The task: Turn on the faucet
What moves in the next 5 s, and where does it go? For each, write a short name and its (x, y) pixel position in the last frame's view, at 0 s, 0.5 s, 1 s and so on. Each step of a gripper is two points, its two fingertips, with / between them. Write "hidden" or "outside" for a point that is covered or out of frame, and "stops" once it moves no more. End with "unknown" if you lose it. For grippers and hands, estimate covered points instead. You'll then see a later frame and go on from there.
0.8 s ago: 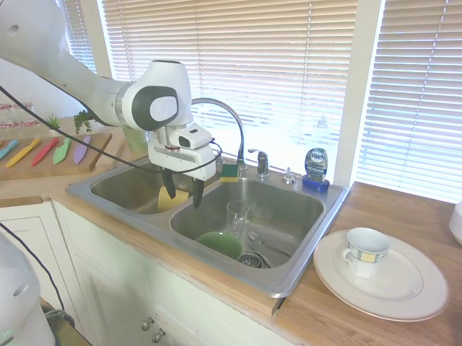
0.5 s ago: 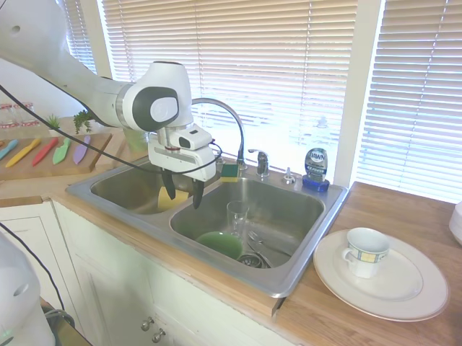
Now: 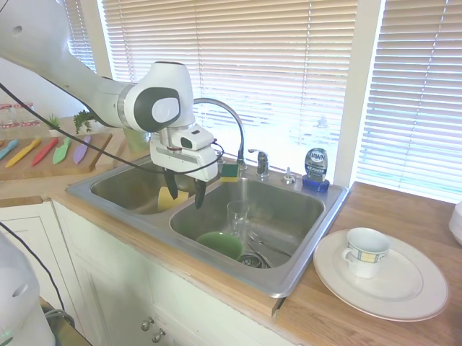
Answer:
gripper: (199, 205)/(177, 196) (196, 205)/(180, 198) (193, 202)/(186, 199) (208, 187)/(208, 187) (235, 163)/(235, 163) (249, 149)/(249, 149) (258, 139)/(258, 139) (263, 132)/(263, 132) (249, 151)/(249, 151) (238, 161)/(238, 161) (222, 181)/(222, 181)

